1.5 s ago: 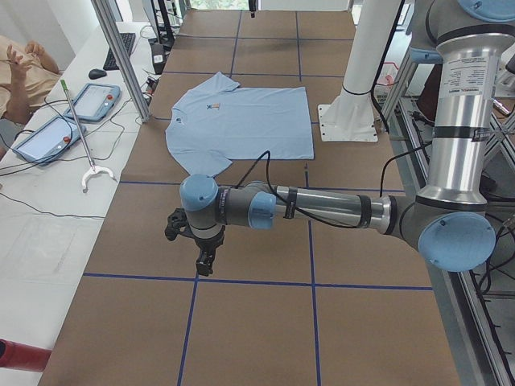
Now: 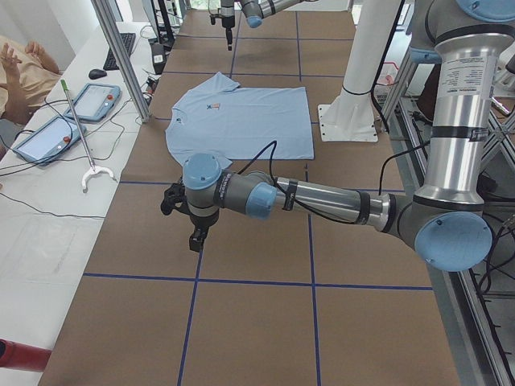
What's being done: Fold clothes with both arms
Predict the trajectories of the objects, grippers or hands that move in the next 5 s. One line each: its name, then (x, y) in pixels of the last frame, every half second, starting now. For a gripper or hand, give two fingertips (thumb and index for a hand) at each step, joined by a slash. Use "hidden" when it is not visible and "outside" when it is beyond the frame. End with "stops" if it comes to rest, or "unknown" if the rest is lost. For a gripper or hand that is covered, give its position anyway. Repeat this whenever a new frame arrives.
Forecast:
robot's left gripper: (200, 247)/(211, 222) (195, 241)/(208, 217) (195, 240)/(208, 216) (195, 241)/(209, 217) (195, 241)/(208, 217) (195, 241)/(208, 217) (195, 241)/(208, 217) (195, 242)/(209, 217) (197, 241)/(210, 217) (203, 236)/(215, 211) (204, 236)/(216, 211)
robot's right gripper: (232, 50)/(231, 45) (220, 67)/(219, 60) (218, 74)/(219, 67) (217, 76)/(218, 71) (217, 76)/(218, 72) (216, 74)/(217, 70) (217, 74)/(218, 71) (218, 74)/(218, 73) (217, 76)/(217, 76) (210, 91)/(210, 91) (203, 95)/(203, 95)

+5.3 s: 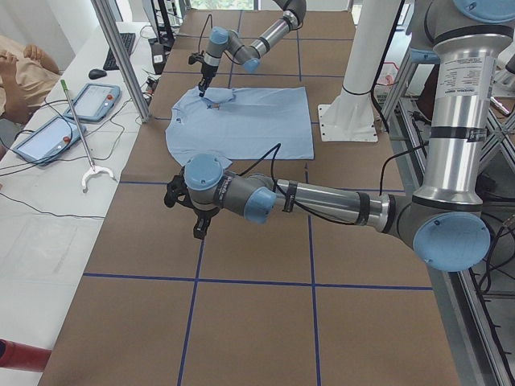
robot's left gripper: (203, 232)/(213, 206) (198, 202)/(202, 179) (194, 189)/(197, 169) (197, 188)/(199, 172) (202, 186)/(204, 171) (203, 186)/(205, 174) (202, 182)/(202, 178) (199, 167)/(199, 167) (206, 136)/(206, 136) (206, 137)/(206, 136) (215, 128)/(215, 114)
robot's right gripper: (202, 97)/(202, 97) (200, 96)/(204, 92) (210, 84)/(215, 80) (214, 81)/(218, 78) (214, 81)/(218, 78) (214, 81)/(218, 78) (214, 81)/(218, 78) (214, 80)/(218, 78) (215, 79)/(220, 77) (215, 79)/(220, 77) (222, 84)/(226, 81)

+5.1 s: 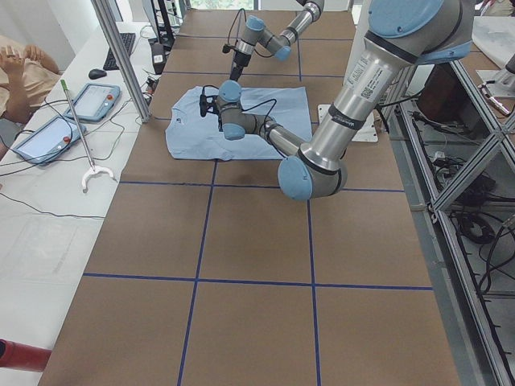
hand on the left: (24, 59)/(18, 51) (27, 60)/(22, 52) (30, 61)/(26, 54) stops
robot's left gripper: (220, 128)/(219, 110) (233, 124)/(233, 106) (240, 127)/(239, 107) (241, 130)/(239, 111) (241, 130)/(238, 111) (241, 130)/(238, 111) (241, 131)/(238, 112) (241, 132)/(238, 112) (241, 132)/(238, 113) (241, 132)/(238, 113) (252, 124)/(248, 105)
robot's right gripper: (229, 87)/(233, 84) (262, 95)/(267, 91) (290, 92)/(296, 86) (295, 92)/(301, 86) (298, 91)/(303, 86) (301, 91)/(305, 86) (302, 90)/(303, 88) stops

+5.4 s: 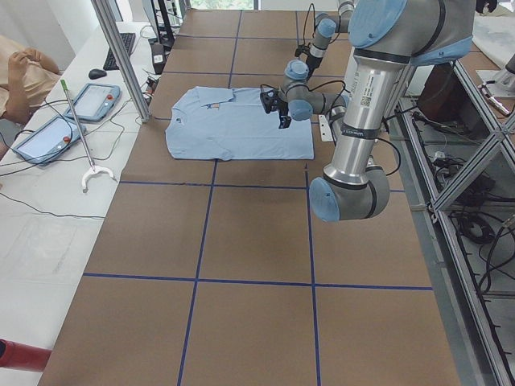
light blue t-shirt: (240, 124) (240, 124) (240, 124) (240, 124) (240, 124) (240, 124) (240, 124) (244, 123) (246, 123) (237, 124) (228, 125)
robot's left gripper: (281, 128)/(274, 112) (309, 150)/(299, 137) (320, 157)/(309, 144) (319, 159)/(309, 148) (318, 161)/(310, 152) (316, 159)/(312, 155) (313, 153)/(313, 153) (320, 142)/(320, 142) (327, 130)/(327, 130) (296, 132)/(296, 132) (254, 141)/(254, 141)
robot's right gripper: (304, 87)/(304, 87) (303, 87)/(303, 87) (303, 86)/(303, 86) (303, 86)/(303, 86) (303, 86)/(303, 86) (303, 86)/(303, 86) (303, 86)/(303, 86) (305, 81)/(305, 81) (305, 71)/(305, 71) (283, 74)/(283, 74) (243, 77)/(243, 77)

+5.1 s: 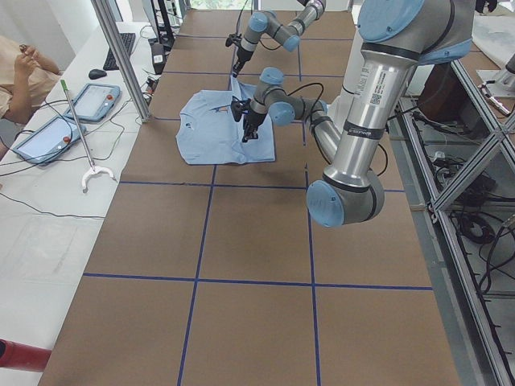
light blue t-shirt: (226, 125) (222, 127) (219, 127) stops
robot's left gripper: (244, 142)/(243, 142) (214, 148)/(214, 147) (199, 145)/(199, 145) (192, 151)/(192, 151) (190, 158)/(190, 158) (190, 157)/(189, 151) (192, 145)/(190, 135) (197, 136)/(196, 128) (199, 137)/(198, 118) (199, 139)/(198, 119) (200, 142)/(198, 122)
robot's right gripper: (235, 77)/(235, 77) (213, 82)/(213, 82) (204, 85)/(204, 85) (203, 86)/(203, 86) (202, 87)/(203, 87) (200, 88)/(202, 86) (220, 86)/(225, 83) (241, 87)/(247, 84) (247, 90)/(253, 86) (247, 92)/(252, 89) (248, 92)/(250, 91)

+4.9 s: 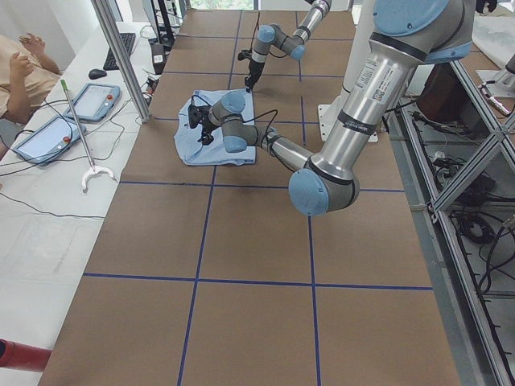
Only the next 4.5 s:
light blue t-shirt: (216, 129) (218, 127) (233, 122) (255, 116) (275, 110) stops
hand on the right: (22, 45)/(19, 38) (29, 47)/(27, 39) (32, 46)/(30, 37) (32, 43)/(29, 33) (31, 41)/(28, 30) (24, 45)/(20, 35) (17, 48)/(12, 39) (12, 49)/(7, 40) (12, 48)/(7, 36) (11, 46)/(7, 32)
robot's left gripper: (200, 141)/(198, 121) (200, 142)/(198, 122) (204, 137)/(203, 117) (220, 125)/(217, 104) (250, 117)/(243, 98) (273, 129)/(265, 113) (280, 141)/(273, 128) (280, 146)/(274, 135) (279, 148)/(274, 138) (277, 146)/(275, 142)
robot's right gripper: (248, 92)/(250, 91) (249, 90)/(250, 90) (279, 77)/(279, 77) (320, 74)/(320, 74) (308, 73)/(313, 69) (269, 69)/(278, 65) (254, 73)/(263, 68) (248, 77)/(257, 74) stops

